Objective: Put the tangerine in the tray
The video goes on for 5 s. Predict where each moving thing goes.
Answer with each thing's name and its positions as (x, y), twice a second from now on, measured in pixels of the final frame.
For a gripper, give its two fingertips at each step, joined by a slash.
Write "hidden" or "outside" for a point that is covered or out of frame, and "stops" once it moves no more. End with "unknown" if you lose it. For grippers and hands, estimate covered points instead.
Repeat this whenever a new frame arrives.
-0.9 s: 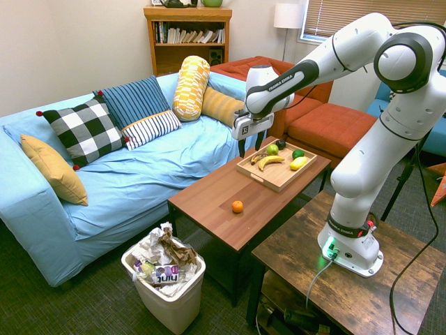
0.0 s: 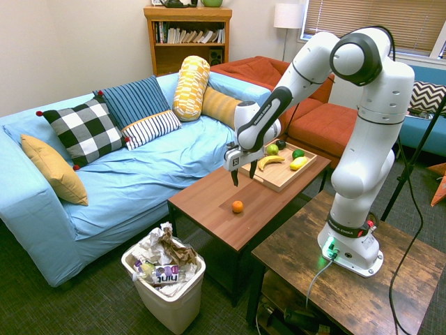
orange tangerine: (238, 207) (238, 207) (238, 207) (237, 205) (236, 196) (240, 184) (261, 159) (273, 158) (275, 167) stops
robot gripper: (236, 186)/(251, 178) (232, 202)/(247, 194) (230, 211)/(245, 203) (231, 211)/(245, 203) (232, 200)/(242, 194) (236, 186)/(244, 182) (257, 161)/(265, 158) (269, 159)/(277, 156) (272, 169)/(279, 167) (270, 167)/(280, 165) (268, 166)/(281, 165)

